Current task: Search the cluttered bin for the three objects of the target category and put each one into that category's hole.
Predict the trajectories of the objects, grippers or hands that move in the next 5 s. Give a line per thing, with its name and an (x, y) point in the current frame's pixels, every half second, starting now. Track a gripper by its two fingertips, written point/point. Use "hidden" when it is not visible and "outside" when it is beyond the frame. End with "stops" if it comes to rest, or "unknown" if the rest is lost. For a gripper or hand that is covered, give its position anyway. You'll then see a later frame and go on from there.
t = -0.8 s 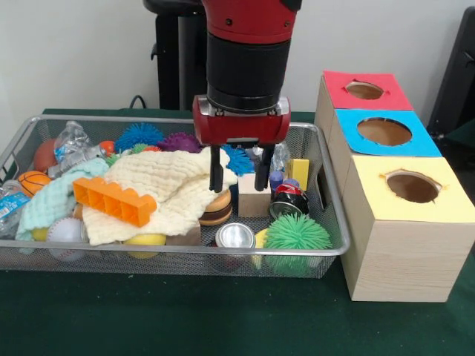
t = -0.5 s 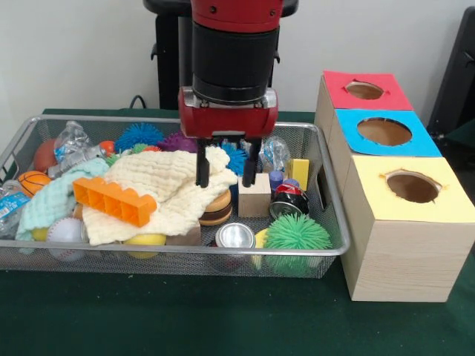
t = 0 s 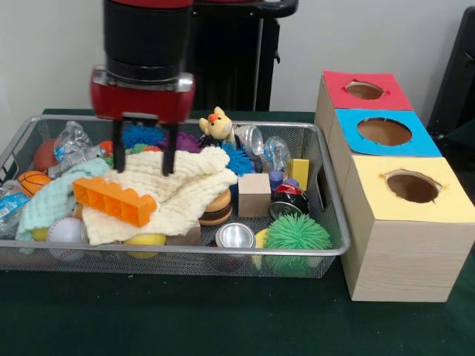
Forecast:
mint green cloth: (59, 199) (59, 199) (61, 198) (63, 195) (65, 196) (67, 198) (81, 197) (107, 190) (137, 181) (158, 177) (165, 178)
cream cloth: (160, 194) (160, 194) (160, 194) (160, 194) (160, 194) (163, 195) (178, 199) (192, 200) (202, 199) (212, 200) (219, 202)
orange toy brick: (114, 201) (114, 201) (114, 201) (114, 201) (114, 201) (117, 203) (129, 203) (123, 212) (107, 224) stops
crumpled clear plastic bottle: (72, 142) (72, 142) (72, 144) (73, 148) (74, 152) stops
silver toy robot: (77, 162) (77, 162) (77, 162) (77, 162) (77, 165) (77, 170) (84, 174) (93, 175) (97, 175) stops
yellow ball: (48, 228) (48, 228) (49, 227) (52, 226) (55, 225) (60, 223) (66, 219) (76, 213) (90, 206) (101, 201) (101, 200)
white baseball: (68, 239) (68, 239) (68, 239) (68, 239) (69, 239) (71, 240) (75, 242) stops
wooden cube: (254, 195) (254, 195) (254, 195) (254, 195) (254, 195) (254, 195) (261, 195) (266, 194) (266, 194) hidden hidden
wooden cube: (183, 243) (183, 243) (183, 243) (183, 243) (183, 243) (188, 244) (203, 247) (210, 250) stops
silver-topped soda can: (234, 245) (234, 245) (234, 245) (234, 245) (234, 245) (235, 246) (247, 244) (255, 244) (257, 245) (259, 246) (260, 247)
toy hamburger: (213, 207) (213, 207) (213, 207) (213, 207) (213, 207) (214, 207) (226, 209) hidden hidden hidden hidden
green spiky toy with eyes: (129, 160) (129, 160) (129, 160) (130, 160) (132, 161) (135, 163) (143, 168) hidden hidden hidden (147, 174)
gripper: (182, 178)/(147, 177) (72, 166)/(38, 162) (47, 178)/(16, 174) (87, 176)/(59, 175) (101, 175)/(75, 174) (102, 191)/(77, 192) (117, 199)/(93, 201) (163, 199)/(139, 204) (188, 195)/(164, 201) (225, 193)/(200, 200) (233, 194)/(216, 199)

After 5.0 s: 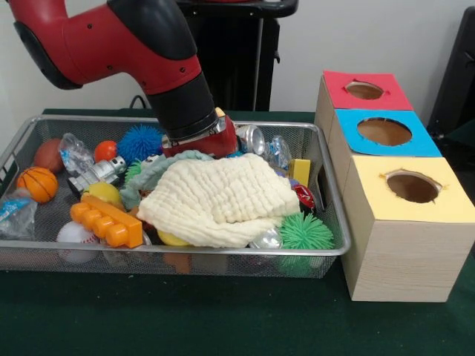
mint green cloth: (165, 178) (168, 175) (181, 150) (152, 138) (118, 136) (79, 151) (60, 169) (53, 203) (47, 203) stops
cream cloth: (219, 202) (220, 200) (217, 200) (214, 205) (212, 208) stops
crushed plastic bottle with blue label: (16, 215) (37, 220) (40, 222) (40, 222) (40, 222) (40, 222) (40, 222) hidden (40, 223) stops
gripper: (225, 196)/(224, 196) (223, 186)/(223, 186) (198, 145)/(198, 145) (172, 113)/(172, 113) (132, 113)/(132, 113) (81, 134)/(81, 134) (63, 140)/(61, 140) (78, 141)/(44, 139) (126, 139)/(93, 140) (198, 149)/(164, 153) (224, 174)/(188, 180)

